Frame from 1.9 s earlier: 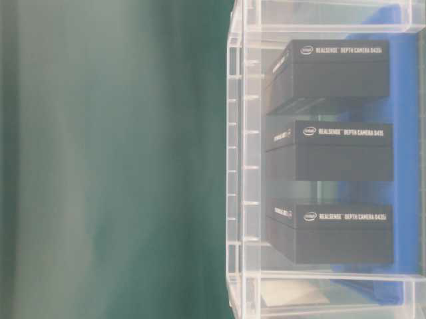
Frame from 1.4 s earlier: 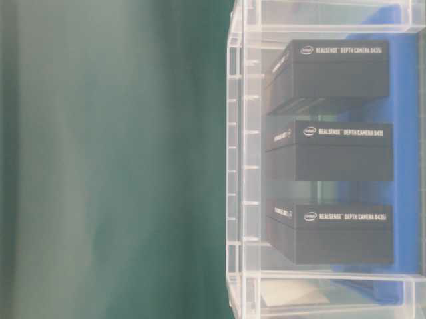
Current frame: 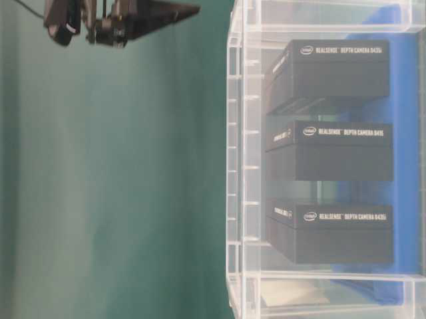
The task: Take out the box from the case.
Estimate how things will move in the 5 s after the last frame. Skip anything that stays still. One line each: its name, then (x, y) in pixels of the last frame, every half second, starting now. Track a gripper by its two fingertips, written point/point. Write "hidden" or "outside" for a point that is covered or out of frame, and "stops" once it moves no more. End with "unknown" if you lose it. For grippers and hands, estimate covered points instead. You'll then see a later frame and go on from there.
robot's right gripper: (191, 21)/outside (190, 86)/(197, 17) (197, 148)/(209, 79) (202, 194)/(218, 124) (208, 198)/(223, 128) (208, 196)/(223, 126) (218, 197)/(231, 126) (239, 198)/(249, 127) (256, 197)/(264, 126) (271, 199)/(278, 128) (293, 191)/(299, 121)

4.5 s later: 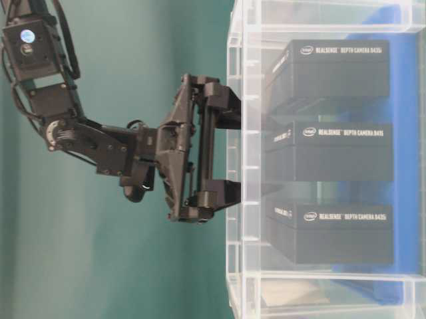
black RealSense D415 box: (328, 151) (328, 150) (328, 147) (327, 145) (301, 151) (263, 151) (192, 137) (172, 137) (157, 139) stops
robot's right gripper: (271, 199)/(278, 128) (293, 191)/(299, 121) (302, 185)/(308, 124) (300, 182)/(306, 130) (271, 189)/(277, 137) (235, 187)/(239, 136) (170, 172)/(173, 121) (140, 171)/(145, 120) (126, 174)/(131, 121) (125, 172)/(131, 121) (123, 176)/(128, 121)

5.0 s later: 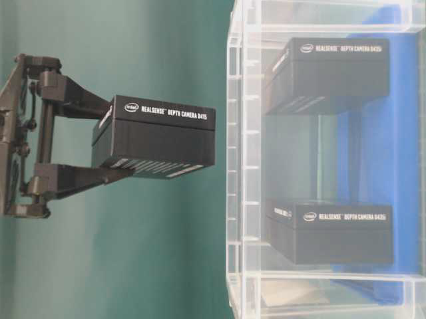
black RealSense D415 box: (156, 137) (145, 137) (121, 106) (142, 92) (269, 105) (323, 115) (376, 124) (411, 130) (415, 132) (420, 134) (423, 135)
robot's right gripper: (123, 176)/(128, 121) (102, 197)/(111, 128) (64, 183)/(79, 88) (58, 179)/(76, 71) (217, 183)/(225, 77) (352, 173)/(361, 71) (408, 169)/(420, 67) (415, 176)/outside (416, 177)/outside (405, 187)/(421, 52) (245, 214)/(271, 85)

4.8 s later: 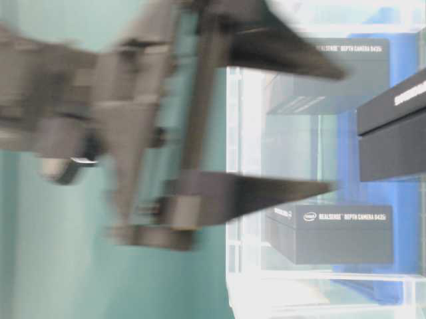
robot's right gripper: (305, 202)/(328, 73) (177, 213)/(202, 84) (128, 217)/(156, 92) (102, 77)/outside outside outside outside outside outside outside outside

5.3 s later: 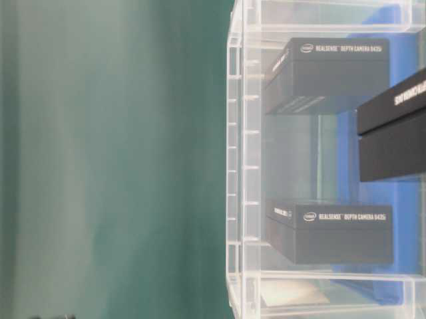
robot's left gripper: outside (149, 304)/(133, 232) (157, 255)/(141, 182) (158, 257)/(144, 185) (164, 260)/(151, 187) (179, 262)/(168, 190) (223, 260)/(214, 189) (272, 257)/(266, 186) (287, 260)/(281, 190) (294, 257)/(289, 188) (295, 240)/(290, 197)

